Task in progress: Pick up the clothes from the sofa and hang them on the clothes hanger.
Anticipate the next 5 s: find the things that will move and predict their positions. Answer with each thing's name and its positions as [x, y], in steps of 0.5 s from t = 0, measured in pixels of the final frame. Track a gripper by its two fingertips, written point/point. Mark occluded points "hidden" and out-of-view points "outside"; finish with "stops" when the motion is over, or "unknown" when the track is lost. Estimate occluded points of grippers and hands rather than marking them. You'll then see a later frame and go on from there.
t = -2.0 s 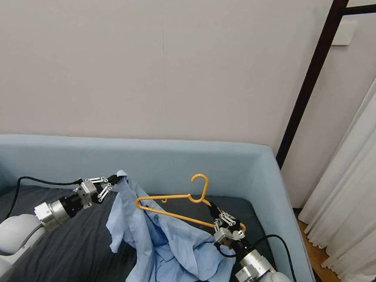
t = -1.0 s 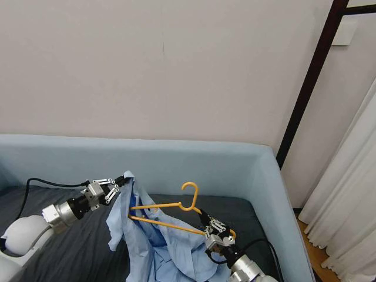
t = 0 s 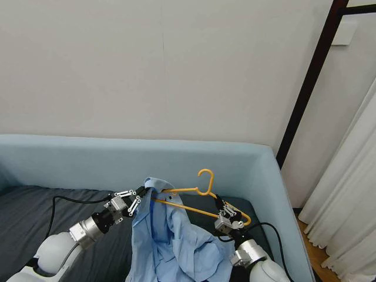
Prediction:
light blue shirt: [174, 242] [174, 241] [167, 234] [166, 227] [170, 225] [167, 227] [161, 231] [162, 233] [164, 233] stops
orange clothes hanger: [199, 199] [196, 199] [181, 192] [182, 186] [187, 179] [181, 182] [170, 188] [175, 188] [180, 185] [180, 183] [178, 179]
robot's left gripper: [150, 185]/[150, 185] [166, 196]/[167, 196] [177, 205]/[177, 205] [174, 207]/[174, 207] [153, 208]/[159, 218] [126, 157]/[137, 181] [134, 171]/[139, 194] [158, 179]/[157, 195] [162, 186]/[161, 190] [161, 184]/[161, 186] [160, 178]/[159, 180]
robot's right gripper: [218, 197]/[217, 198] [215, 198]/[214, 199] [195, 191]/[194, 192] [197, 186]/[197, 187] [204, 175]/[203, 176] [195, 181]/[194, 182] [184, 185]/[183, 186] [192, 185]/[191, 186] [195, 182]/[194, 182] [199, 180]/[194, 183] [193, 208]/[180, 218]

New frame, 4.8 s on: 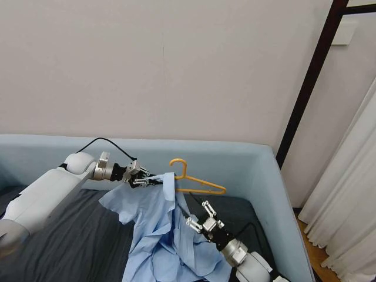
light blue shirt: [164, 231] [164, 229] [165, 227] [164, 227] [165, 227] [173, 221] [176, 218] [177, 216] [178, 214] [192, 214] [203, 205]
orange clothes hanger: [178, 181] [178, 175] [180, 172] [179, 172] [180, 172] [181, 164] [182, 163] [182, 163] [182, 164] [196, 166] [204, 161]
robot's left gripper: [161, 180]/[161, 182] [161, 174]/[161, 176] [162, 171]/[162, 173] [162, 171]/[161, 173] [162, 171]/[162, 172] [163, 164]/[163, 166] [162, 166]/[162, 167] [161, 163]/[161, 165] [159, 160]/[159, 162] [178, 171]/[178, 173] [183, 161]/[184, 163]
robot's right gripper: [191, 196]/[181, 207] [196, 212]/[186, 215] [209, 221]/[196, 218] [195, 218]/[188, 219] [196, 213]/[194, 214] [215, 194]/[215, 194] [229, 174]/[229, 174] [234, 166]/[234, 166] [226, 158]/[226, 158] [216, 162]/[216, 162] [203, 184]/[203, 184]

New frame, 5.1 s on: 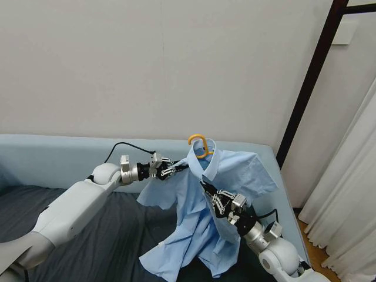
light blue shirt: [205, 203] [205, 201] [202, 199] [194, 198] [200, 211] [205, 216] [209, 219] [216, 218] [220, 192] [246, 179] [260, 173]
orange clothes hanger: [205, 160] [204, 152] [200, 147] [195, 147] [207, 171] [213, 177] [218, 181] [221, 179] [225, 143] [242, 116] [247, 109]
robot's left gripper: [186, 163]/[186, 165] [184, 154]/[185, 156] [181, 150]/[182, 152] [173, 146]/[173, 148] [187, 167]/[187, 169] [196, 172]/[196, 174] [198, 175]/[198, 177] [197, 169]/[196, 176] [172, 135]/[173, 155] [156, 147]/[166, 167] [161, 154]/[176, 169]
robot's right gripper: [203, 183]/[203, 183] [200, 196]/[199, 196] [209, 189]/[202, 198] [235, 164]/[222, 183] [245, 174]/[234, 190] [247, 186]/[242, 200] [244, 194]/[243, 198] [247, 190]/[247, 191] [248, 158]/[247, 159] [268, 127]/[267, 127] [273, 118]/[271, 119]

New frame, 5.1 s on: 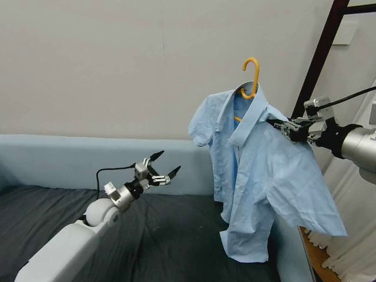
light blue shirt: [261, 172] [263, 175] [262, 172] [263, 172] [267, 171] [279, 157] [295, 145] [321, 141] [321, 140] [310, 119] [315, 118]
orange clothes hanger: [247, 109] [250, 112] [250, 110] [252, 110] [257, 108] [275, 91] [299, 75] [341, 67] [351, 67] [340, 43] [348, 39]
robot's left gripper: [166, 150]/[181, 164] [211, 132]/[227, 143] [223, 124]/[232, 130] [229, 125]/[229, 125] [240, 124]/[240, 124] [225, 127]/[230, 129] [189, 143]/[204, 149] [166, 144]/[184, 152] [159, 143]/[177, 151] [149, 147]/[168, 154] [147, 146]/[166, 153]
robot's right gripper: [273, 119]/[271, 119] [274, 123]/[272, 123] [275, 120]/[273, 120] [276, 120]/[274, 120] [275, 122]/[273, 122] [287, 103]/[285, 103] [325, 83]/[323, 84] outside [362, 77]/[359, 77] [348, 47]/[346, 47] [356, 43]/[354, 43]

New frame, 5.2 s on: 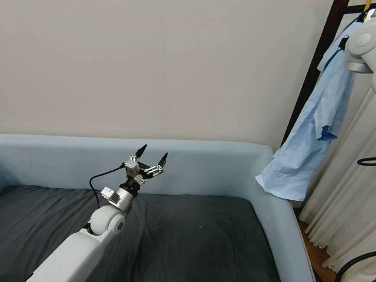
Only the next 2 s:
light blue shirt: [316, 120] [310, 127] [311, 124] [313, 122] [314, 120]
orange clothes hanger: [351, 42] [345, 51] [345, 51] stops
robot's left gripper: [147, 146]/[166, 154] [146, 147]/[165, 154] [139, 153]/[160, 156] [123, 180]/[146, 178] [127, 197]/[152, 194]
robot's right gripper: [357, 42]/[354, 42] [345, 55]/[342, 55] [335, 49]/[316, 48] [295, 150]/[270, 152] [309, 206]/[279, 203]

